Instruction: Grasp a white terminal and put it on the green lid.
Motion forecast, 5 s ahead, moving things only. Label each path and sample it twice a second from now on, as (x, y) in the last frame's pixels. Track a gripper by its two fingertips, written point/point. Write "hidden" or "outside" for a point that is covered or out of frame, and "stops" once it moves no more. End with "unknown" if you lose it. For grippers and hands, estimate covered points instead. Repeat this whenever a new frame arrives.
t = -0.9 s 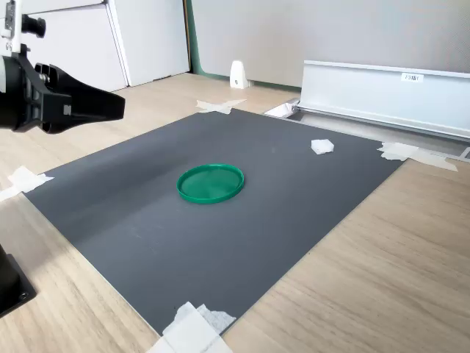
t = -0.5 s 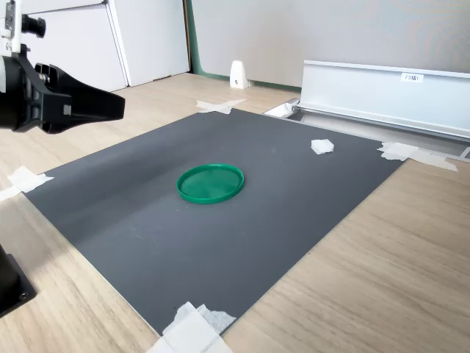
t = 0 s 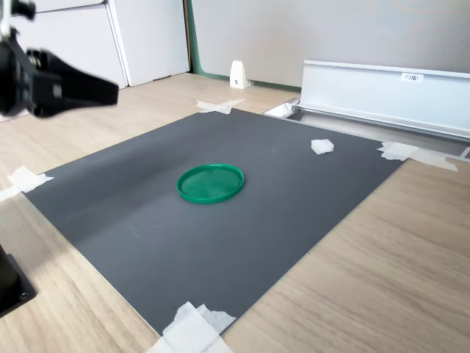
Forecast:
white terminal block: (322, 146) (322, 146) (322, 146) (322, 146) (322, 146) (322, 146) (322, 146) (322, 146) (321, 147) (312, 116) (252, 102)
gripper: (113, 99)/(113, 99) (163, 38)/(163, 38) (235, 42)/(235, 42) (313, 29)/(313, 29) (316, 77)/(350, 71) (300, 102)/(353, 90) (294, 135)/(343, 123) (294, 145)/(340, 134) (301, 151)/(340, 142) (310, 127)/(329, 122) (239, 95)/(261, 88)

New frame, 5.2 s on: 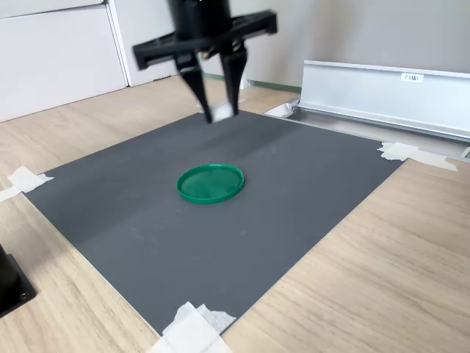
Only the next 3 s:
white terminal block: (221, 112) (208, 160) (204, 180) (210, 182) stops
gripper: (210, 117)/(233, 110) (197, 166)/(220, 159) (194, 184)/(215, 179) (181, 180)/(230, 168) outside outside (113, 53)/(113, 53)

